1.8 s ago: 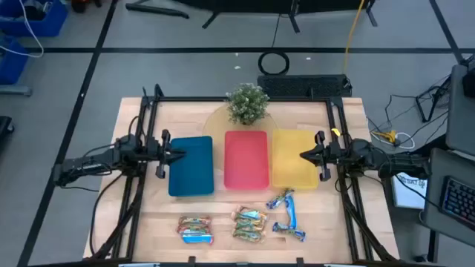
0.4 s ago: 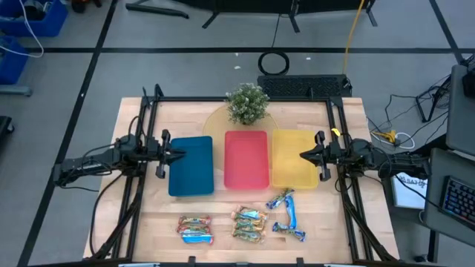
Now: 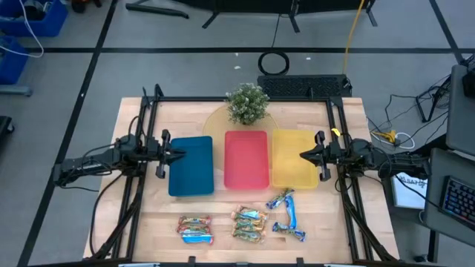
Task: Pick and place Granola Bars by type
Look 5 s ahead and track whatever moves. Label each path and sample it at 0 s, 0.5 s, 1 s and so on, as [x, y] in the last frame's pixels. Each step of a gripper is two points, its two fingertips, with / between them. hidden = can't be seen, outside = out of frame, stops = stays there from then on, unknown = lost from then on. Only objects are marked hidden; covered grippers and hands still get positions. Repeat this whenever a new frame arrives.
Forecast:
robot's left gripper: [187, 153]/[186, 155] [187, 153]/[186, 155] [187, 153]/[186, 155] [187, 153]/[186, 155] [187, 153]/[186, 155] [187, 153]/[186, 155] [187, 153]/[186, 155] [186, 154]/[186, 157] [186, 157]/[185, 163] [202, 193]/[198, 205] [204, 212]/[201, 225]

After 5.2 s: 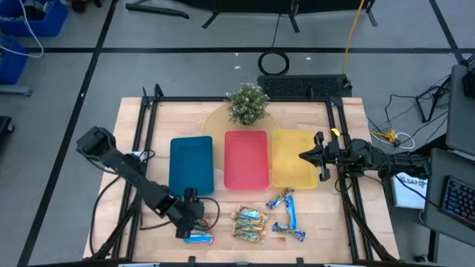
granola bar with red wrapper ends: [194, 220] [195, 220] [196, 221] [194, 207] [190, 181] stops
robot's left gripper: [202, 211]/[199, 224] [198, 212]/[196, 225] [198, 219]/[197, 222] [201, 214]/[200, 216] [187, 170]/[188, 171] [194, 176]/[194, 178] [199, 173]/[198, 184] [189, 159]/[189, 160] [190, 155]/[190, 155] [185, 142]/[186, 145] [186, 143]/[187, 146]
robot's right gripper: [299, 156]/[299, 156] [299, 156]/[299, 156] [298, 156]/[298, 156] [299, 156]/[299, 156] [299, 157]/[299, 157] [299, 156]/[299, 156] [299, 155]/[299, 155] [299, 155]/[299, 155] [298, 153]/[298, 153] [292, 159]/[292, 159] [289, 196]/[290, 196]

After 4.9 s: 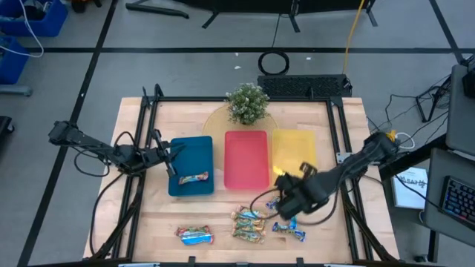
bright blue granola bar: [290, 211] hidden hidden [289, 214] [292, 212] [294, 172] hidden hidden [291, 171] stops
robot's right gripper: [292, 187]/[292, 187] [284, 208]/[292, 200] [286, 215]/[296, 206] [294, 216]/[299, 211] [292, 218]/[293, 216] [296, 171]/[296, 170] [297, 168]/[297, 166] [295, 171]/[295, 167] [293, 166]/[293, 163] [294, 162]/[294, 162] [304, 154]/[304, 154]

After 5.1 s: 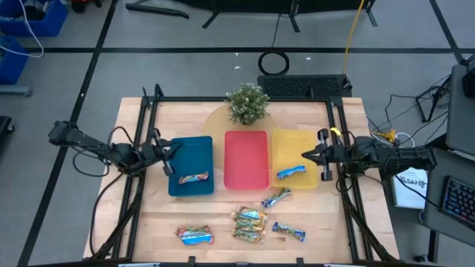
granola bar with red wrapper ends: [192, 231] [192, 231] [192, 231] [192, 231] [192, 231] hidden hidden [195, 219] [187, 170] [194, 163] [194, 166]
robot's left gripper: [184, 141]/[185, 144] [200, 172]/[200, 175] [205, 211]/[204, 216] [195, 218]/[195, 232] [192, 220]/[193, 234] [193, 222]/[193, 234] [193, 226]/[192, 228] [201, 215]/[201, 216] [192, 166]/[192, 167] [197, 163]/[198, 165] [194, 167]/[195, 169]

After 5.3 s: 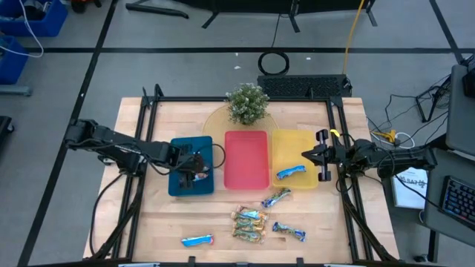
granola bar with dark blue ends: [289, 231] [289, 231] [289, 231] [289, 231] [289, 231] [289, 231] hidden hidden hidden hidden [291, 168]
robot's left gripper: [196, 166]/[196, 175] [200, 159]/[200, 164] [193, 159]/[193, 159] [188, 161]/[188, 162] [188, 157]/[188, 158] stops
robot's right gripper: [301, 154]/[301, 154] [301, 155]/[301, 155] [300, 155]/[300, 155] [299, 145]/[299, 145] [282, 148]/[282, 148] [268, 201]/[268, 201] [285, 226]/[287, 215] [287, 232]/[291, 220] [291, 225]/[293, 219] [286, 220]/[286, 217] [289, 166]/[289, 164]

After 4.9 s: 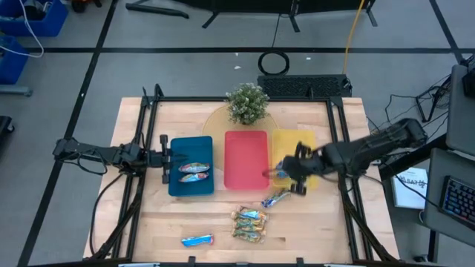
granola bar with dark blue ends: [291, 168] hidden hidden hidden [299, 157] stops
robot's left gripper: [188, 157]/[189, 159] [187, 148]/[188, 151] [187, 148]/[188, 151] [187, 148]/[188, 151] [187, 149]/[188, 151] [187, 149]/[188, 151] [186, 147]/[187, 149] [195, 168]/[196, 171] [195, 233]/[195, 237] [189, 230]/[190, 247] [184, 228]/[186, 245]
robot's right gripper: [288, 173]/[288, 171] [293, 161]/[292, 159] [298, 163]/[298, 157] [298, 156]/[298, 147] [290, 156]/[290, 155] [297, 156]/[297, 156] stops

